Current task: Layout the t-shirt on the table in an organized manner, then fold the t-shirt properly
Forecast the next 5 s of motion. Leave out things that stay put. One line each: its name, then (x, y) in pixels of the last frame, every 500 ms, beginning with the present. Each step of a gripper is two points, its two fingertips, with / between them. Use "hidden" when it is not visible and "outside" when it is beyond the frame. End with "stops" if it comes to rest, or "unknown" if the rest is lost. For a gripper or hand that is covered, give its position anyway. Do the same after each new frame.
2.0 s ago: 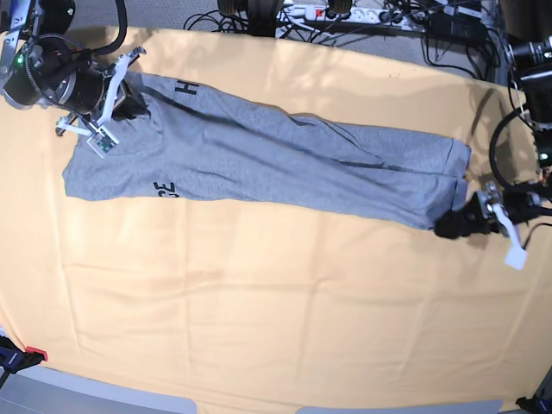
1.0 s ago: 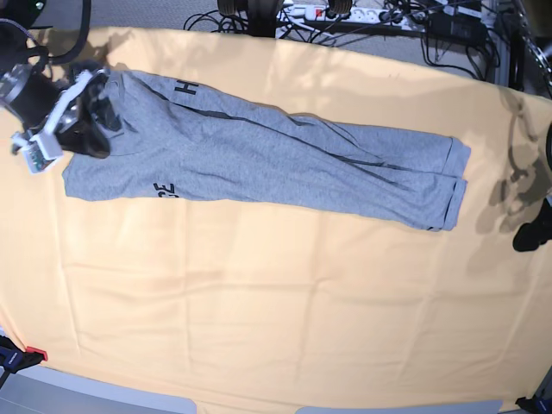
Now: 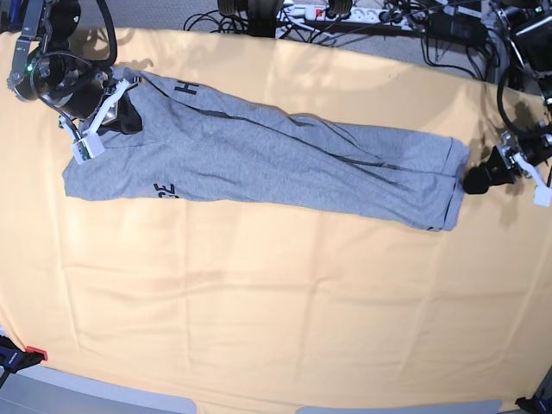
grey t-shirt: (250, 157) (250, 157) (250, 157) (262, 155) (273, 157) (279, 158) (281, 159) (277, 159) (267, 157) (252, 153) (264, 156)
robot's left gripper: (474, 181)/(464, 186) (448, 192)/(433, 192) (425, 179)/(412, 176) (448, 170)/(447, 170) (454, 181)/(452, 181) (463, 196)/(461, 195) (469, 197)/(467, 196) (459, 214)/(457, 212) (424, 213)/(422, 212) (383, 188)/(382, 187) (422, 201)/(420, 198)
robot's right gripper: (146, 126)/(145, 126) (148, 126)/(147, 127) (148, 126)/(147, 127) (149, 127)/(148, 127) (149, 136)/(149, 136) (141, 149)/(140, 149) (152, 146)/(151, 147) (158, 139)/(157, 139) stops

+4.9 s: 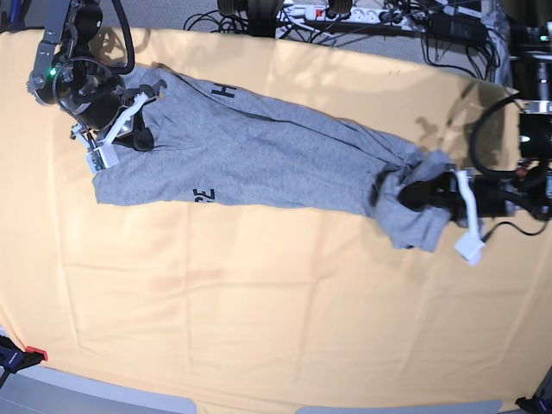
grey t-shirt: (259, 155) (279, 158) (285, 159) (283, 158) (269, 156) (244, 150) (238, 149) (223, 147) (226, 147) (235, 147) (235, 147)
robot's left gripper: (407, 200)/(405, 198) (460, 202)/(458, 199) (477, 201)/(475, 198) (465, 202)/(463, 200) (425, 192)/(423, 189) (372, 184)/(370, 181) (356, 185)/(354, 181) (316, 171)/(315, 167) (313, 189)/(298, 158) (369, 232)/(369, 232) (427, 225)/(427, 225)
robot's right gripper: (158, 139)/(157, 139) (158, 138)/(157, 139) (157, 137)/(156, 137) (159, 138)/(158, 138) (159, 138)/(158, 138) (159, 138)/(158, 138) (159, 138)/(158, 138) (159, 138)/(158, 138) (158, 136)/(157, 137) (158, 137)/(157, 138) (153, 175)/(125, 189)

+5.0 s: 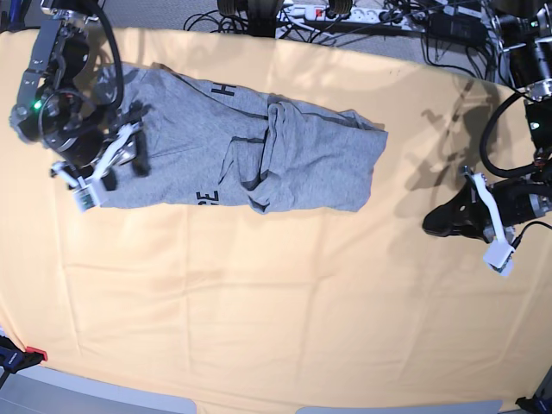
grey t-shirt: (235, 147) (235, 147) (235, 147) (235, 146) (226, 147) (181, 158) (196, 157) (248, 164) (285, 163) stops
robot's left gripper: (427, 225)/(427, 225) (446, 220)/(446, 219) (446, 219)/(446, 219) (446, 219)/(446, 219) (446, 219)/(446, 219) (447, 222)/(447, 222) (446, 222)/(446, 222) (442, 214)/(442, 214) (440, 213)/(440, 213) (401, 194)/(401, 194) (327, 100)/(327, 100)
robot's right gripper: (153, 175)/(125, 189) (75, 165)/(49, 166) (99, 130)/(77, 127) (147, 127)/(131, 128) (161, 140)/(157, 141) (86, 173)/(80, 175) (189, 156)/(183, 162) (300, 165)/(286, 192) (323, 156)/(302, 207) (264, 245)/(263, 246) (238, 257)/(237, 258)

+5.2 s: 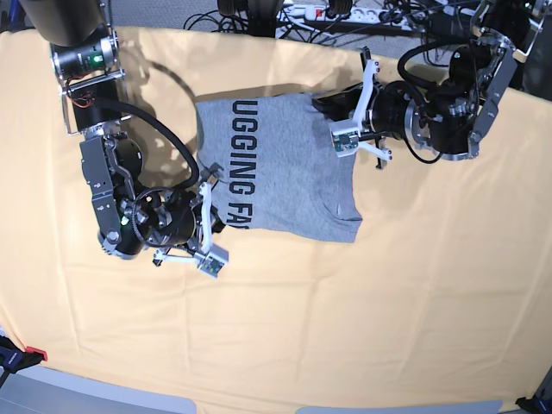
grey t-shirt: (285, 163) (273, 160) (278, 148) (278, 148) (279, 147) (279, 143) (279, 143) (285, 139) (282, 137) stops
robot's left gripper: (320, 103)/(320, 103) (342, 144)/(342, 144) (353, 244)/(353, 244) (407, 260)/(407, 259) (421, 232)/(420, 232) (420, 229)/(419, 228) (420, 229)/(419, 228) (419, 229)/(419, 229) (416, 218)/(416, 218) (381, 128)/(381, 127) outside
robot's right gripper: (231, 220)/(231, 221) (217, 178)/(217, 179) (211, 101)/(211, 103) (187, 142)/(186, 143) (221, 83)/(220, 84) (211, 78)/(210, 79) (205, 114)/(204, 115) (251, 97)/(250, 98) (194, 121)/(193, 122) (141, 109)/(140, 110) outside/(133, 0)

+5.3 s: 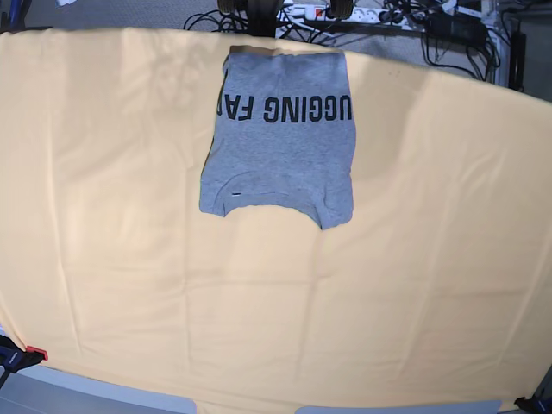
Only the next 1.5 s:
robot's left gripper: outside outside (350, 0)/(350, 0) (352, 25)/(352, 25)
robot's right gripper: outside outside outside (211, 2)/(210, 2)

